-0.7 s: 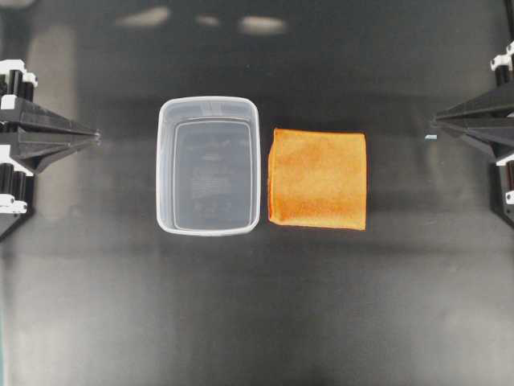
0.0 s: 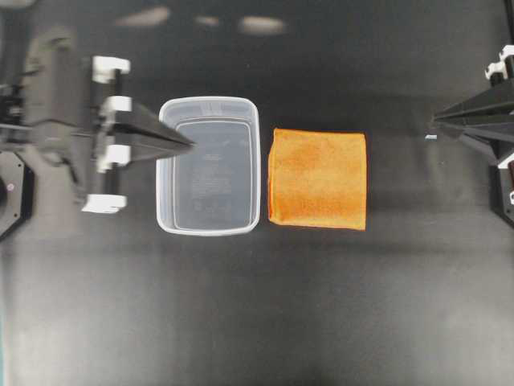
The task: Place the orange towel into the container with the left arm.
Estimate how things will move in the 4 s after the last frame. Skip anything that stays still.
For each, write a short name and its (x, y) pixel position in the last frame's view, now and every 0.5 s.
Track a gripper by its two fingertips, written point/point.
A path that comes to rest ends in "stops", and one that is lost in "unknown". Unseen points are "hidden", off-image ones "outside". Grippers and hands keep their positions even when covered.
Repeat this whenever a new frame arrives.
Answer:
orange towel: (317, 179) (317, 179) (317, 179) (317, 179) (316, 176) (289, 158) (241, 145) (210, 150) (210, 150)
robot's left gripper: (187, 140)/(187, 146) (262, 139)/(263, 151) (323, 130)/(321, 185) (324, 157)/(321, 205) (321, 179)/(321, 190) (329, 142)/(329, 151) (222, 134)/(222, 143) (207, 141)/(207, 149) (207, 124)/(207, 164)
robot's right gripper: (441, 128)/(439, 117) (463, 143)/(452, 74) (490, 132)/(478, 62) (486, 135)/(475, 66) (485, 136)/(474, 68) (483, 137)/(472, 70) (478, 140)/(468, 74) (474, 143)/(464, 78) (472, 144)/(463, 79)

